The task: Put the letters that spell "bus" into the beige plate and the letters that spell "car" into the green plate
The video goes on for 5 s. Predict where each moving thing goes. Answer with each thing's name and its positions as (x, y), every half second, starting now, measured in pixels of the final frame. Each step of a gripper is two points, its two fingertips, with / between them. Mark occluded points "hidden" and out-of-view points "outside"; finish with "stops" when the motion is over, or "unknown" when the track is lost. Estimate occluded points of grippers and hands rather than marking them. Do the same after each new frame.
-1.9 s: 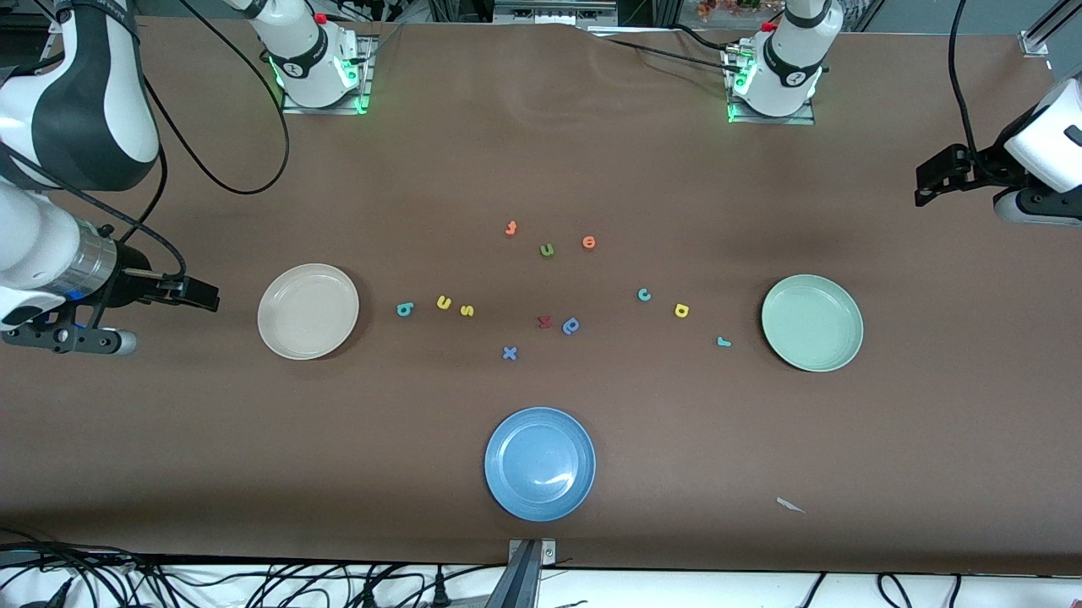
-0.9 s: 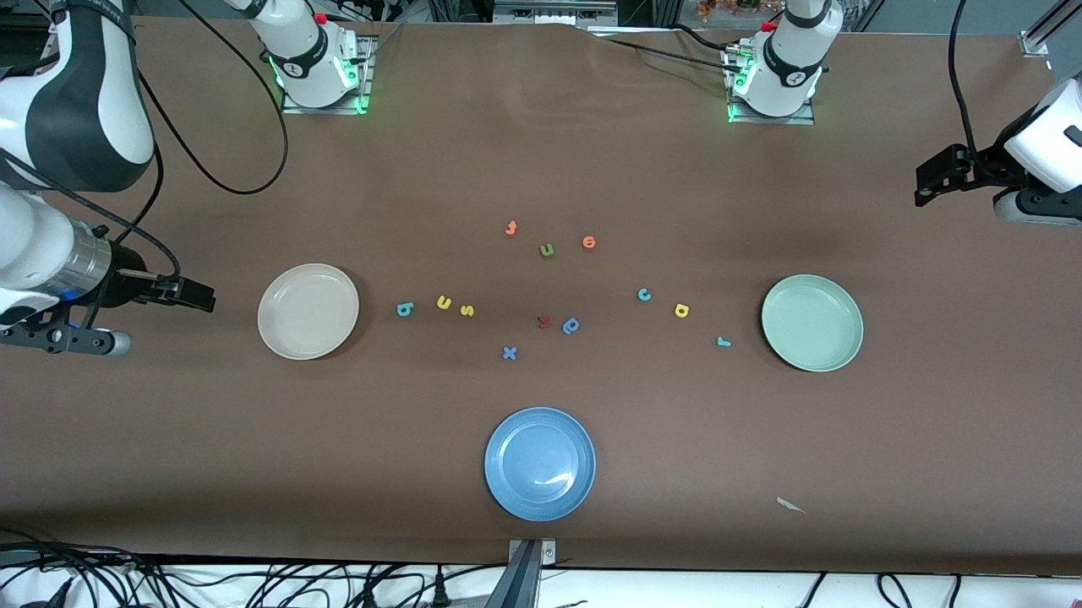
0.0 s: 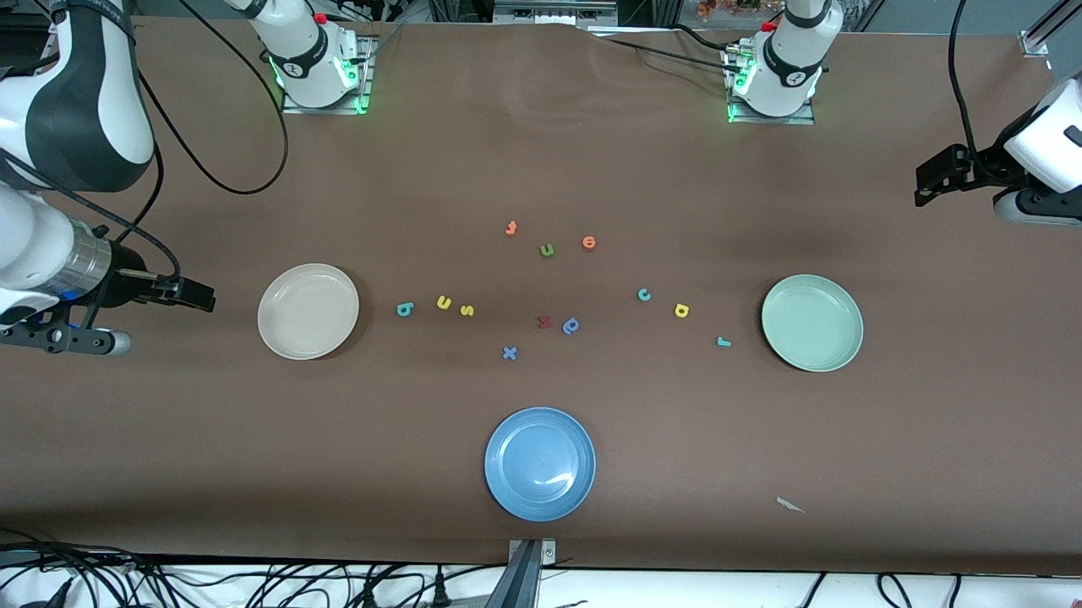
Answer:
robot's left gripper: (918, 201)/(988, 206) (918, 201)/(988, 206) (918, 201)/(988, 206) (913, 202)/(983, 207) (909, 202)/(977, 207) (909, 180)/(977, 186) (916, 176)/(986, 182) stops
robot's right gripper: (152, 299)/(211, 306) (152, 299)/(211, 306) (152, 299)/(211, 306) (152, 299)/(211, 306) (152, 299)/(211, 306) (152, 299)/(211, 306) (152, 298)/(211, 306) (152, 298)/(211, 306) (152, 298)/(211, 306) (152, 298)/(212, 306) (178, 297)/(238, 303)

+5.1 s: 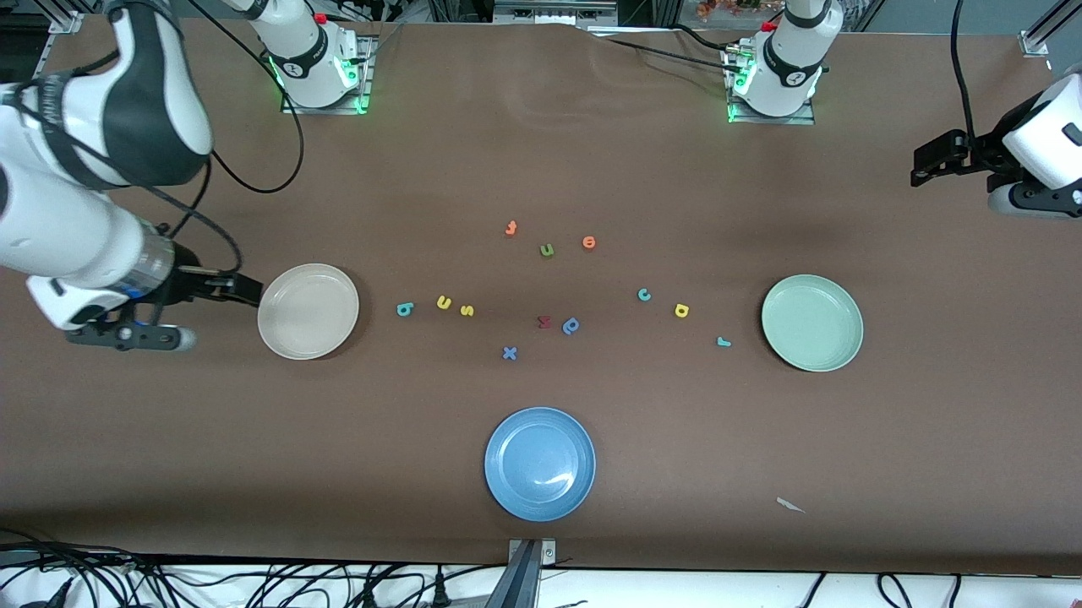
robot's left gripper: (914, 180)/(983, 186) (871, 216)/(933, 223) (794, 266)/(846, 276) (731, 308)/(779, 317) (705, 336)/(748, 343) (705, 336)/(747, 342) (709, 337)/(740, 342) (709, 337)/(731, 340) (714, 339)/(727, 341) (717, 338)/(730, 340) (766, 332)/(779, 334)
robot's right gripper: (194, 297)/(253, 301) (286, 309)/(341, 313) (343, 305)/(392, 307) (370, 300)/(410, 301) (386, 301)/(420, 301) (393, 307)/(418, 306) (395, 309)/(419, 309) (399, 311)/(414, 310) (395, 316)/(411, 316) (310, 313)/(328, 313) (271, 315)/(288, 314)

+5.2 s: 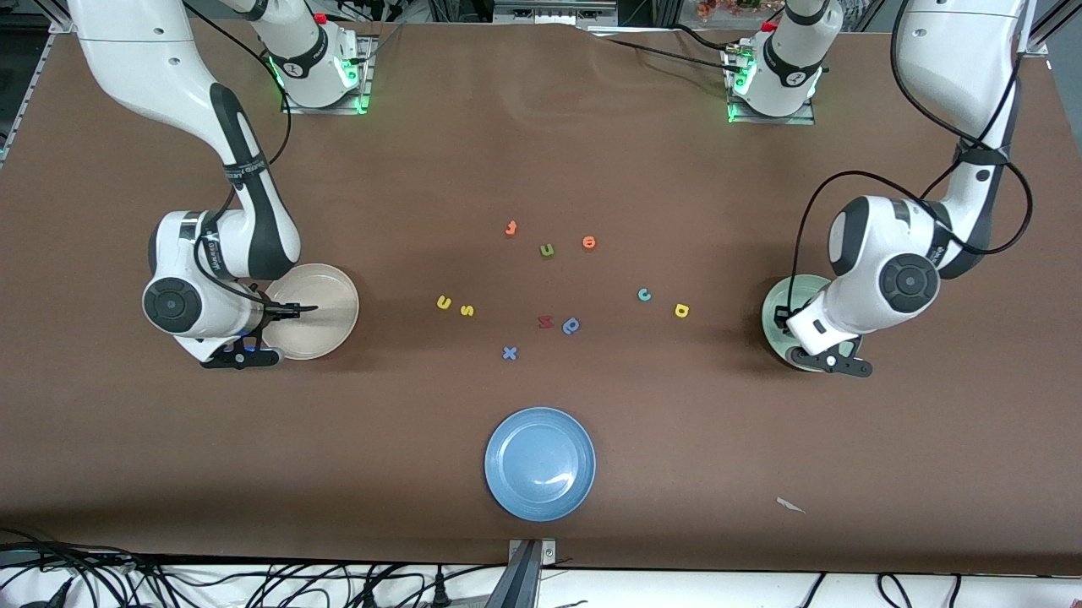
robot's left gripper: (783, 328)/(796, 331) (775, 319)/(809, 327) (741, 315)/(776, 320) (707, 311)/(744, 315) (678, 308)/(717, 311) (673, 308)/(711, 311) (667, 303)/(706, 306) (659, 301)/(697, 305) (664, 303)/(691, 306) (673, 305)/(685, 306) (679, 309)/(691, 311)
robot's right gripper: (273, 314)/(289, 314) (269, 322)/(314, 322) (347, 303)/(393, 309) (404, 290)/(446, 304) (418, 295)/(457, 310) (420, 295)/(457, 310) (422, 293)/(456, 306) (426, 293)/(455, 305) (430, 295)/(455, 305) stops

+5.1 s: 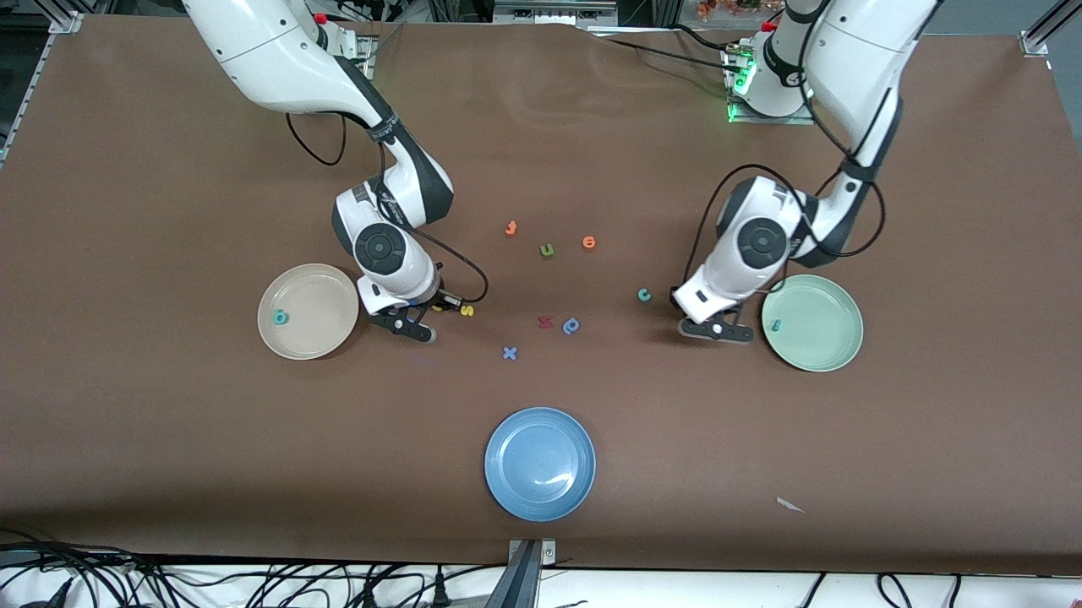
robot's left gripper: (684, 311)/(696, 313) (753, 320)/(766, 323) (782, 313)/(795, 316) (776, 309)/(807, 317) (755, 308)/(791, 319) (698, 303)/(735, 309) (650, 288)/(687, 289) (631, 291)/(667, 294) (627, 292)/(661, 295) (631, 294)/(657, 296) (635, 295)/(648, 296)
robot's right gripper: (435, 301)/(446, 305) (387, 304)/(399, 308) (301, 301)/(314, 302) (289, 299)/(319, 300) (333, 309)/(380, 312) (406, 325)/(451, 323) (447, 318)/(487, 315) (454, 318)/(482, 316) stops

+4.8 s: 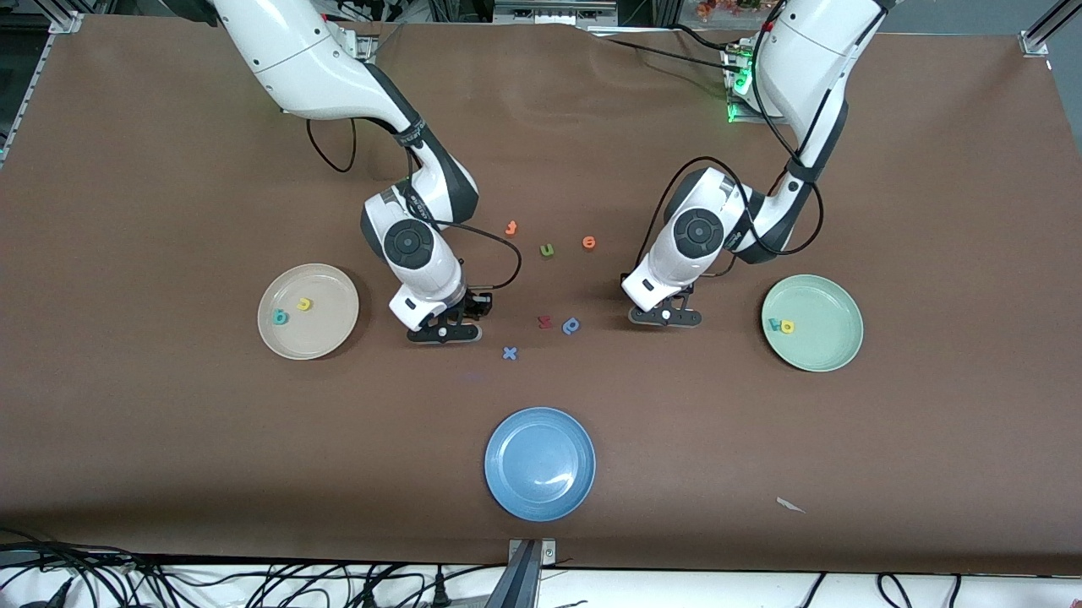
robot's left gripper: (633, 295)/(653, 296) (636, 295)/(649, 296) (697, 313)/(711, 314) (779, 298)/(794, 301) (801, 284)/(816, 287) (807, 283)/(846, 292) (798, 257)/(849, 271) (840, 191)/(906, 204) (918, 169)/(986, 178) (914, 188)/(983, 197) (914, 187)/(983, 197)
robot's right gripper: (458, 317)/(478, 316) (464, 316)/(476, 316) (431, 319)/(444, 319) (350, 302)/(364, 303) (321, 303)/(338, 303) (277, 307)/(326, 308) (199, 291)/(258, 297) (177, 283)/(239, 289) (178, 283)/(239, 288) (169, 287)/(231, 290) (159, 304)/(220, 305)

